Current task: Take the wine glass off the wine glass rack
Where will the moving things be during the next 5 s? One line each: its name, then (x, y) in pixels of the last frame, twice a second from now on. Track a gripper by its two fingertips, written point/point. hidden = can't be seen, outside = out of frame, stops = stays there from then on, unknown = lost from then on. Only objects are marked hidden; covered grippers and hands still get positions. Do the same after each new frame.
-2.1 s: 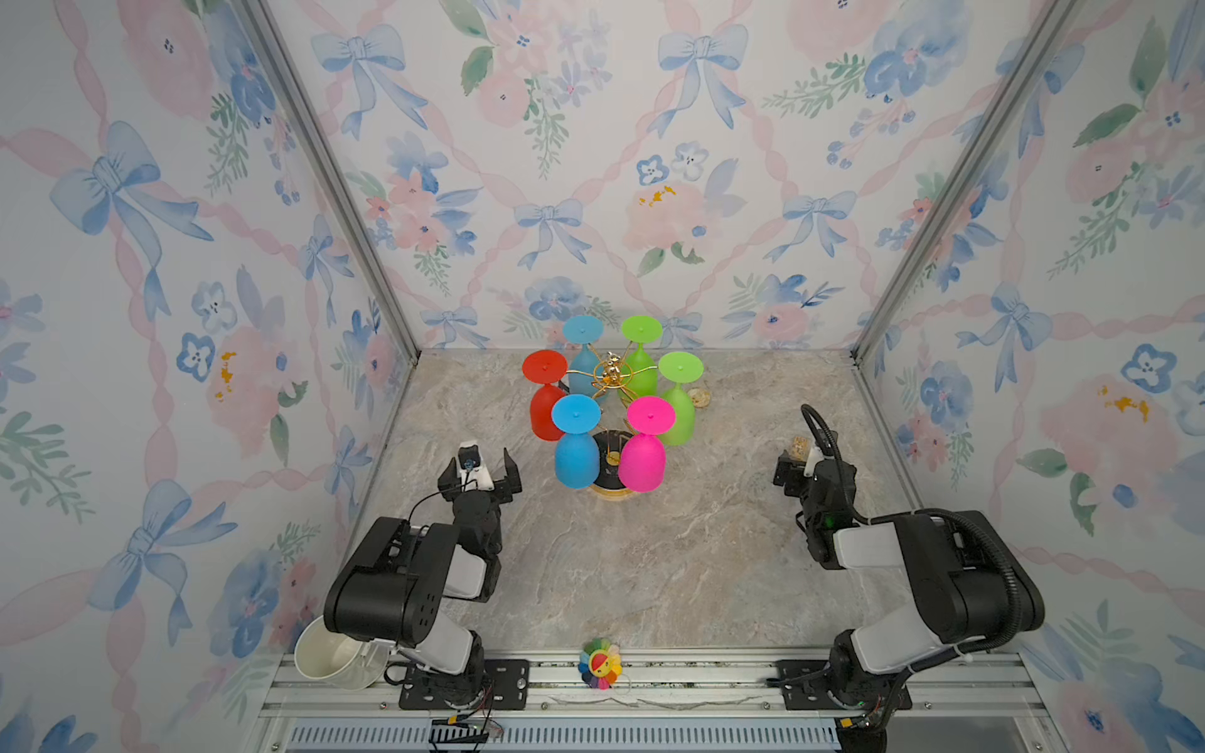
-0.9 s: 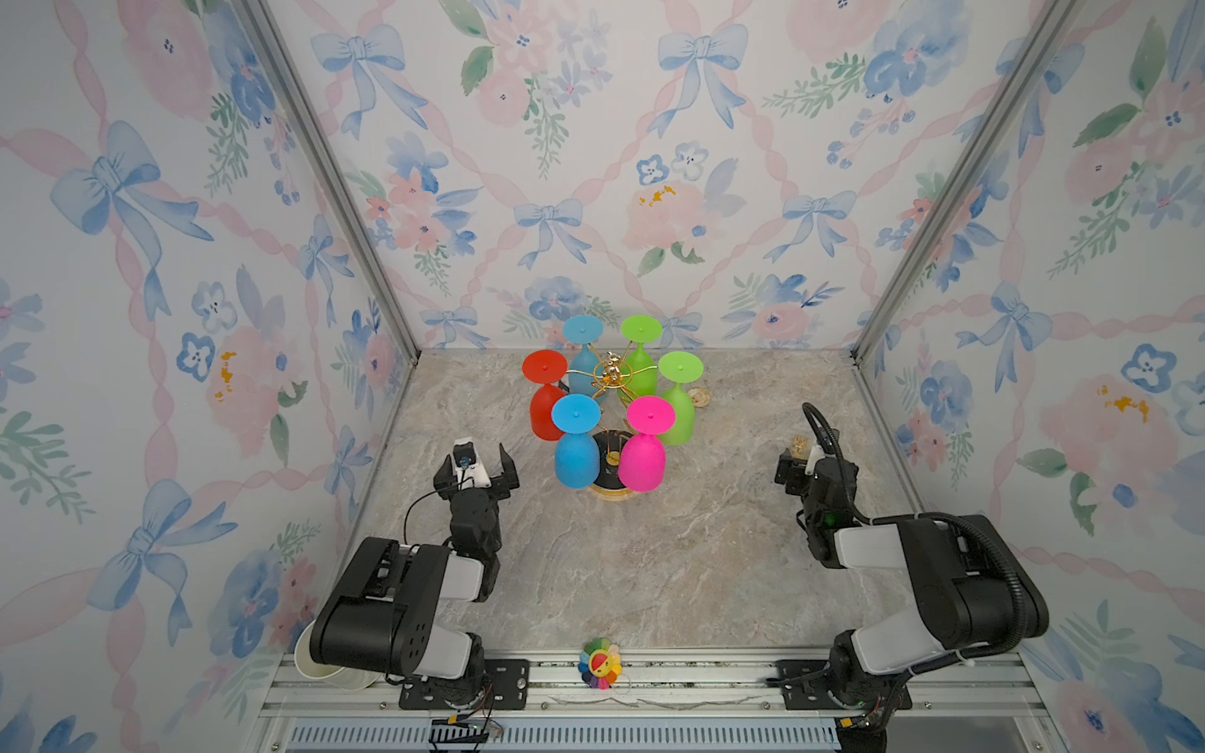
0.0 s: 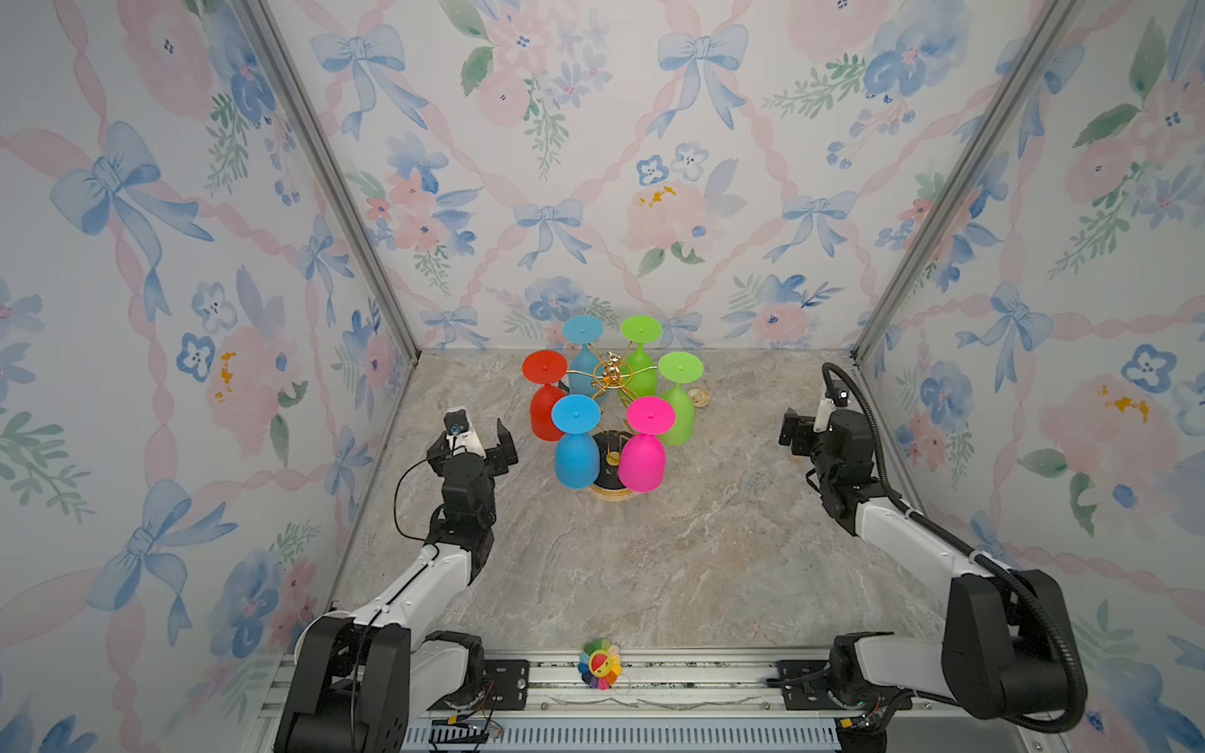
pink wine glass: (644, 448) (644, 448) (644, 448) (644, 448) (644, 448) (644, 448) (652, 440) (647, 436) (644, 432) (638, 430) (632, 427)
robot's left gripper: (447, 433)/(498, 422) (444, 402)/(499, 392) (452, 417)/(507, 411) (444, 417)/(499, 410) (443, 422)/(496, 412) (439, 421)/(492, 411) (437, 422)/(489, 411) (435, 423)/(487, 410) stops
robot's right gripper: (788, 412)/(838, 416) (780, 399)/(823, 409) (721, 402)/(736, 414) (682, 410)/(691, 419) (668, 407)/(673, 414) (667, 406)/(668, 408) (667, 402)/(668, 403) (664, 397)/(665, 398) (664, 392)/(664, 393) (656, 390)/(657, 391) (650, 385)/(650, 386)

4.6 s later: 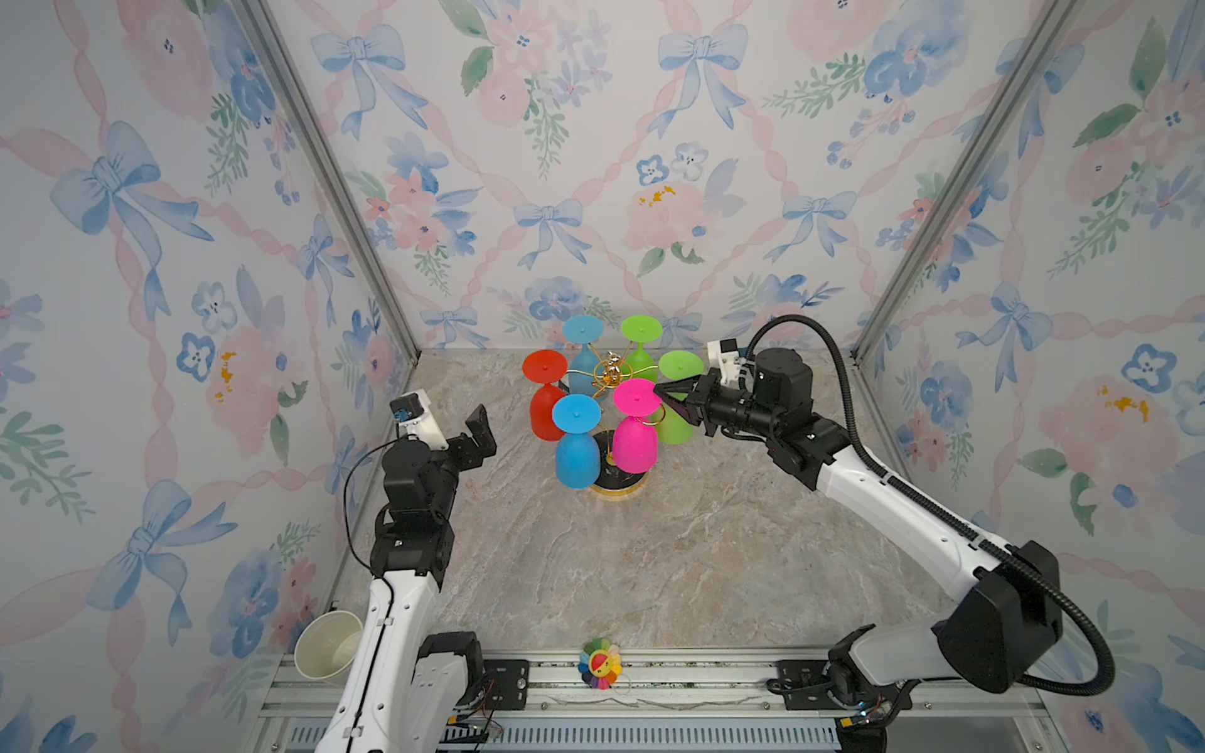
pink wine glass: (636, 429) (630, 426) (634, 434) (643, 444) (657, 455) (671, 463) (690, 461) (711, 458) (713, 454) stops
robot's left gripper: (430, 422)/(482, 409) (428, 421)/(479, 407) (430, 422)/(480, 408) (452, 424)/(501, 420) (475, 423)/(523, 435) (547, 452)/(575, 481) (624, 475)/(644, 504) (667, 472)/(684, 495) (684, 470)/(696, 489) (692, 473)/(700, 485) (700, 477)/(701, 479)
robot's right gripper: (655, 389)/(655, 390) (648, 385)/(648, 385) (642, 403)/(643, 403) (653, 411)/(653, 412) (669, 433)/(670, 433) (680, 445)/(681, 445) (700, 449)/(700, 449) (725, 459)/(726, 459) stops

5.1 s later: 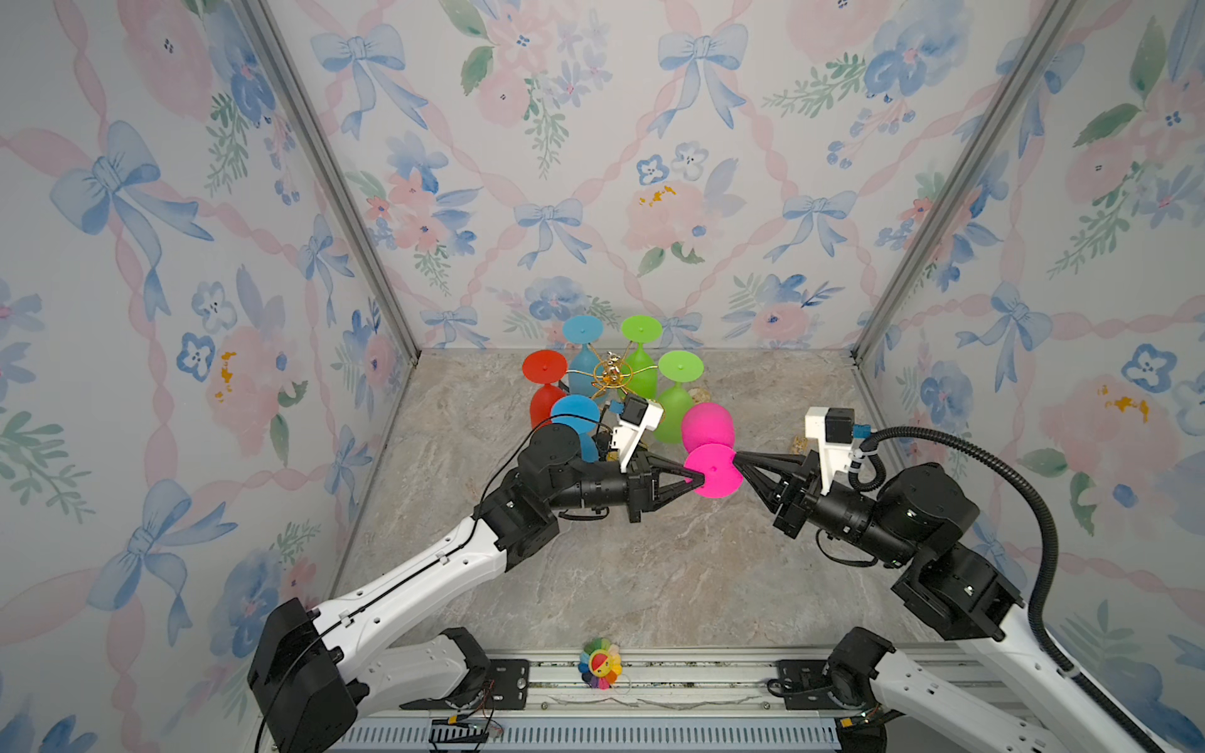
pink wine glass: (710, 446) (718, 462) (727, 479) (724, 492) (712, 493) (702, 484) (699, 479) (699, 477) (700, 476) (700, 472) (715, 459)
robot's left gripper: (701, 478)/(702, 479) (706, 482)/(707, 483) (725, 539)/(725, 542) (710, 550)/(711, 553) (693, 544)/(693, 546) (681, 535)/(681, 537) (676, 526)/(676, 527) (677, 520)/(676, 522) (676, 521)/(675, 522) (676, 518)/(674, 522) (685, 519)/(681, 547)
robot's right gripper: (731, 458)/(733, 456) (737, 469)/(753, 450) (810, 427)/(854, 426) (770, 423)/(806, 432) (754, 437)/(788, 446) (735, 439)/(765, 447) (731, 440)/(754, 447) (724, 445)/(740, 449) (724, 449)/(729, 450) (730, 452)/(731, 452) (744, 441)/(745, 441)

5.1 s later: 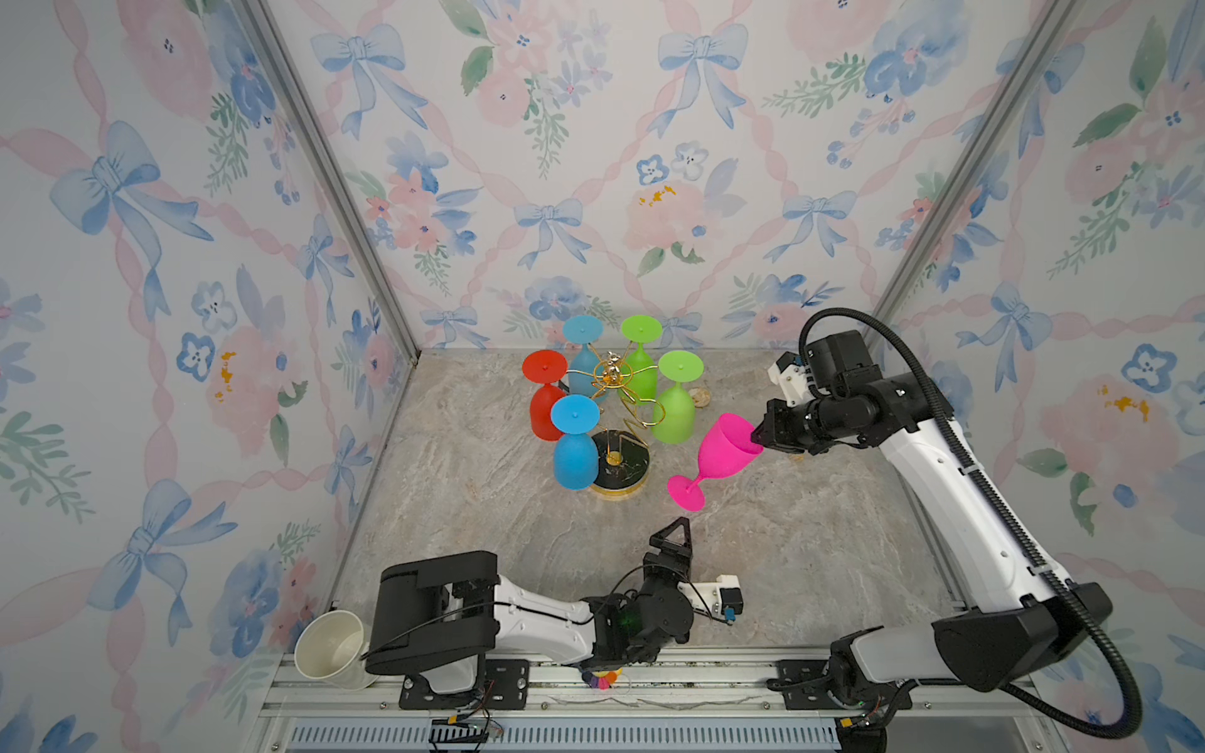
pink wine glass: (719, 456) (751, 435) (742, 420) (728, 407) (710, 402) stops
robot's left gripper: (687, 520)/(685, 551) (676, 505)/(705, 556) (611, 496)/(656, 535) (574, 485)/(623, 513) (577, 487)/(625, 516) (576, 488)/(624, 517) (578, 488)/(626, 518) (565, 484)/(613, 512) (542, 480)/(592, 500) (523, 476)/(575, 491) (509, 473)/(562, 484)
robot's right gripper: (754, 438)/(754, 438) (787, 422)/(788, 422) (772, 404)/(773, 404) (754, 390)/(755, 390) (727, 382)/(728, 382) (726, 384)/(727, 384) (723, 384)/(732, 383) (731, 371)/(758, 370) (730, 366)/(762, 369) (719, 355)/(739, 365) (704, 352)/(718, 365)

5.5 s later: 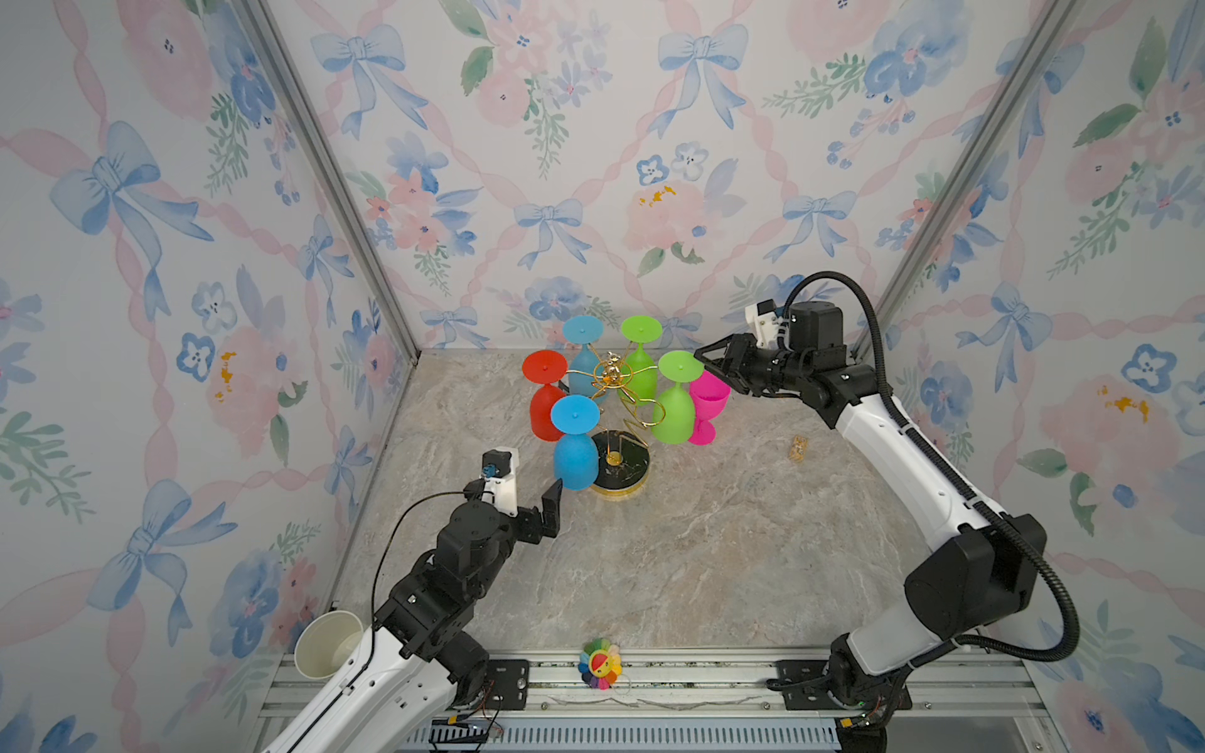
robot's right gripper: (695, 354)/(705, 365) (693, 356)/(698, 363) (693, 359)/(695, 362) (693, 354)/(694, 355) (690, 359)/(691, 359) (691, 356)/(691, 356) (680, 357)/(681, 358) (676, 358)/(676, 359) (684, 364)/(685, 365) (698, 377)/(698, 378) (687, 377)/(688, 377)

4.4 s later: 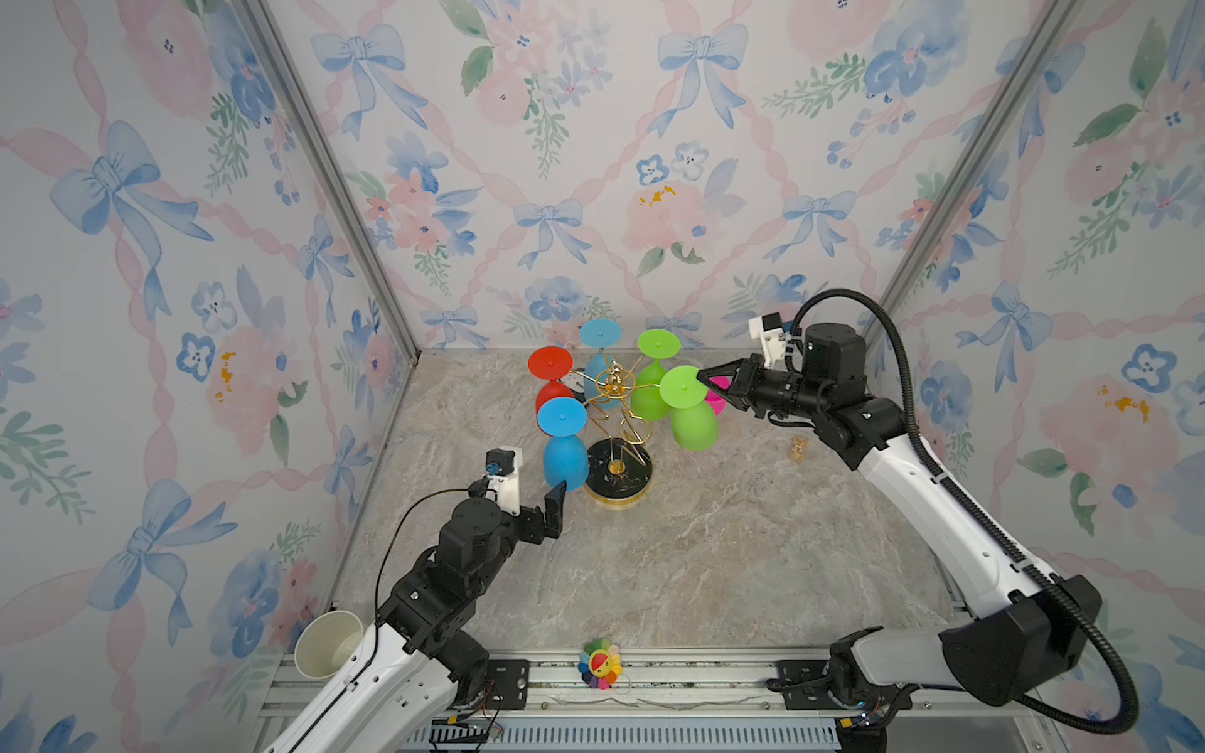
green wine glass: (691, 410) (682, 410) (672, 411) (678, 424) (695, 445) (700, 469) (685, 480) (671, 475) (659, 473) (665, 483) (674, 497)
robot's left gripper: (511, 474)/(563, 484) (511, 473)/(563, 484) (510, 473)/(563, 483) (513, 474)/(565, 484) (543, 473)/(589, 493) (577, 489)/(611, 509) (622, 496)/(641, 516) (642, 497)/(654, 510) (647, 500)/(654, 507) (650, 503)/(652, 505) (660, 520)/(661, 521)
robot's right gripper: (698, 376)/(699, 376) (690, 378)/(690, 379) (676, 376)/(676, 376) (674, 380)/(674, 381) (693, 402)/(694, 403) (703, 458)/(704, 458) (682, 475)/(683, 474) (671, 477)/(672, 476) (663, 473)/(664, 473) (663, 475)/(664, 474) (681, 489)/(693, 473)

